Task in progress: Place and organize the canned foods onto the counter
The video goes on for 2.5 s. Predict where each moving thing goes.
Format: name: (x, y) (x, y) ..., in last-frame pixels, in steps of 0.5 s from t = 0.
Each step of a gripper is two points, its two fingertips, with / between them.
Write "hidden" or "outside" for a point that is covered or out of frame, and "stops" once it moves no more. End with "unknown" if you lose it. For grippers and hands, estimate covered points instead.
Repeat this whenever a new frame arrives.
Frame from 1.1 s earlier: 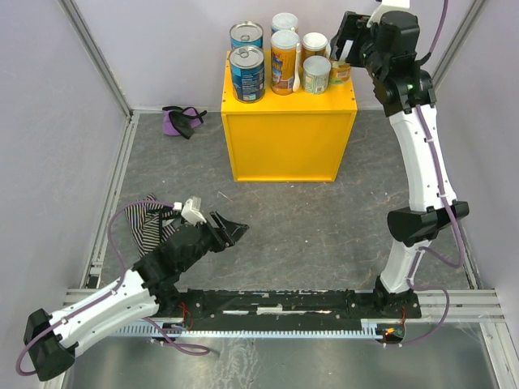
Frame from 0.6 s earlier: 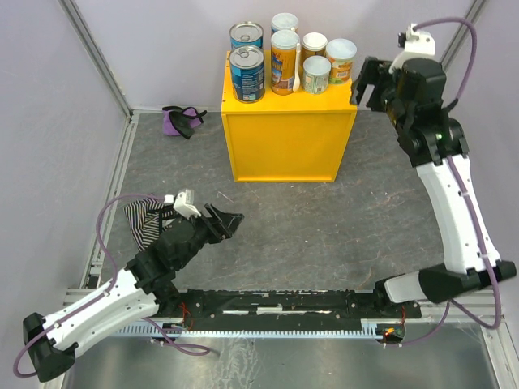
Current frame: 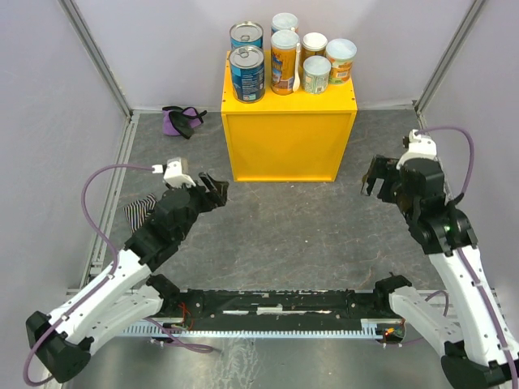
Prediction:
robot's left gripper: (205, 187)/(226, 182) (187, 182)/(209, 176) (181, 189)/(203, 183) (181, 184)/(203, 178) (175, 197)/(197, 191) (176, 197)/(198, 192)
robot's right gripper: (364, 176)/(397, 181) (366, 192)/(399, 197) (365, 186)/(398, 192) (371, 194)/(403, 200) (378, 186)/(410, 198) (386, 187)/(419, 201)

